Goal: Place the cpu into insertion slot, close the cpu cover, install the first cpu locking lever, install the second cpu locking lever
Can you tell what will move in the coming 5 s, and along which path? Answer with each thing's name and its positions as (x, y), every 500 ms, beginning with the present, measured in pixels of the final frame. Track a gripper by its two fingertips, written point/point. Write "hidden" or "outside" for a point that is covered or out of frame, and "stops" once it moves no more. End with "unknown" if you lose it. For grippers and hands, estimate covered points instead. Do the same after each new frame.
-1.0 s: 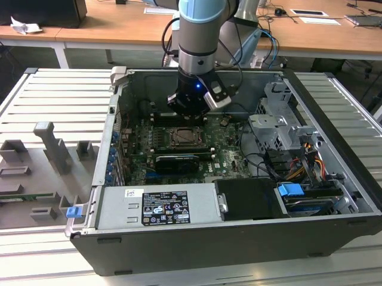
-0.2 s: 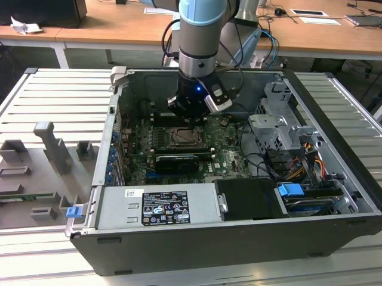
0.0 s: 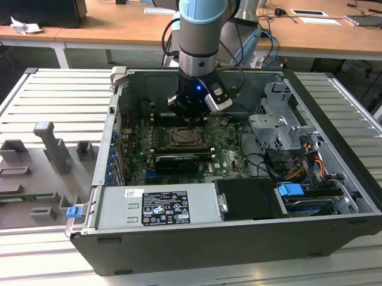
gripper: (191, 128)/(191, 128) (191, 127)/(191, 127) (192, 129)/(191, 129) (192, 131)/(192, 131) (192, 129)/(192, 129) (192, 131)/(192, 131) (193, 130)/(193, 130) (193, 133)/(193, 133) (194, 135)/(194, 135) (194, 139)/(194, 139) (192, 140)/(192, 141)

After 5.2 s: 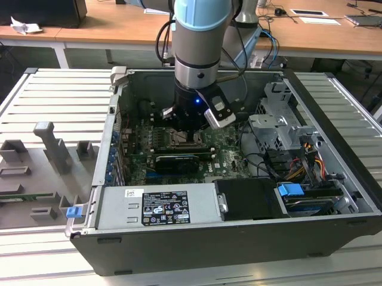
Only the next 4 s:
gripper: (190, 141)/(190, 141) (184, 142)/(184, 142) (180, 144)/(179, 144) (178, 145)/(177, 145) (176, 146)/(175, 146) (174, 147)/(174, 147) (171, 147)/(170, 147) stops

